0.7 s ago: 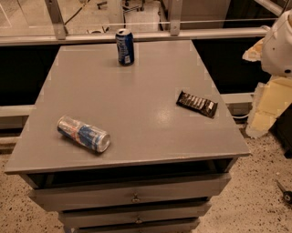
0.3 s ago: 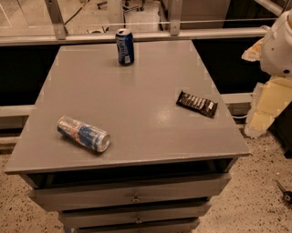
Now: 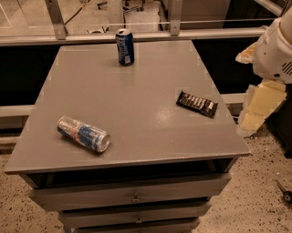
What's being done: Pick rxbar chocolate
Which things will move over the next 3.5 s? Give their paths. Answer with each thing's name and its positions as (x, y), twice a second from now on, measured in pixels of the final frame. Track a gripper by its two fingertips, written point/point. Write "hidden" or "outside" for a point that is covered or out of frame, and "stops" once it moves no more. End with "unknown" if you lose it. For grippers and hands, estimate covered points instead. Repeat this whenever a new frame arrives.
black chocolate RXBAR: (197, 104) (197, 104) (197, 104) (197, 104) (197, 104) (197, 105) (196, 105) (199, 98)
robot gripper: (244, 133)/(237, 59) (220, 127)/(224, 65) (205, 123)/(214, 72) (194, 121)/(205, 79) (188, 116)/(198, 87) (186, 110)/(192, 94) (187, 107)/(192, 95) (190, 101)/(194, 87)

